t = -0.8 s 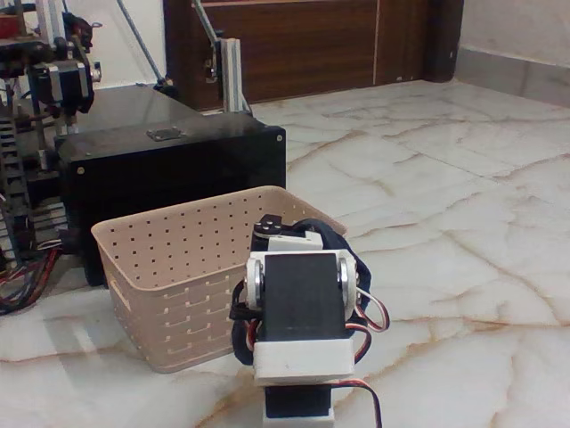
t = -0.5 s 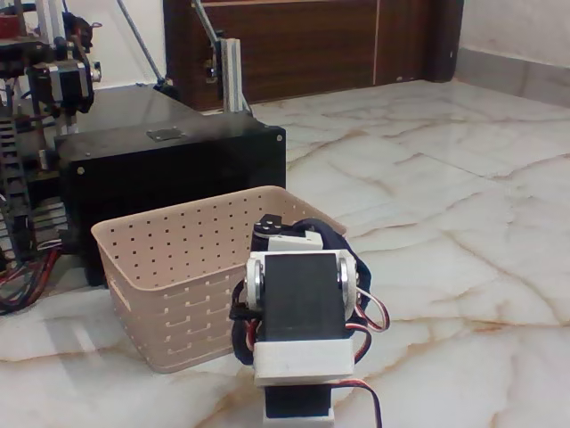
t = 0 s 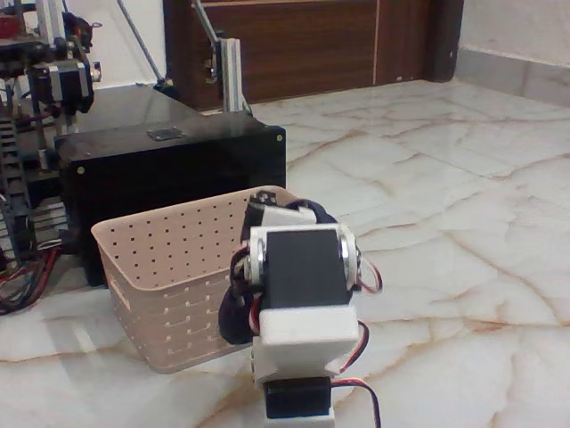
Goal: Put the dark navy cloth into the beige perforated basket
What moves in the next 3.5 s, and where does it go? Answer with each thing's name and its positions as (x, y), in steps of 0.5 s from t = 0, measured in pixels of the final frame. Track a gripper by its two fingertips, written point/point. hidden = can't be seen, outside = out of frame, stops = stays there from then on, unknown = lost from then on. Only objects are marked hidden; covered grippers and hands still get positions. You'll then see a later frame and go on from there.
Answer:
dark navy cloth: (275, 269) (234, 263) (218, 260) stops
white robot gripper: (289, 239)/(269, 235) (283, 205)/(247, 198) (286, 183)/(245, 168) (297, 213)/(260, 206) (303, 237)/(269, 238) (305, 250)/(278, 252) (308, 248)/(287, 250) (308, 248)/(289, 250)

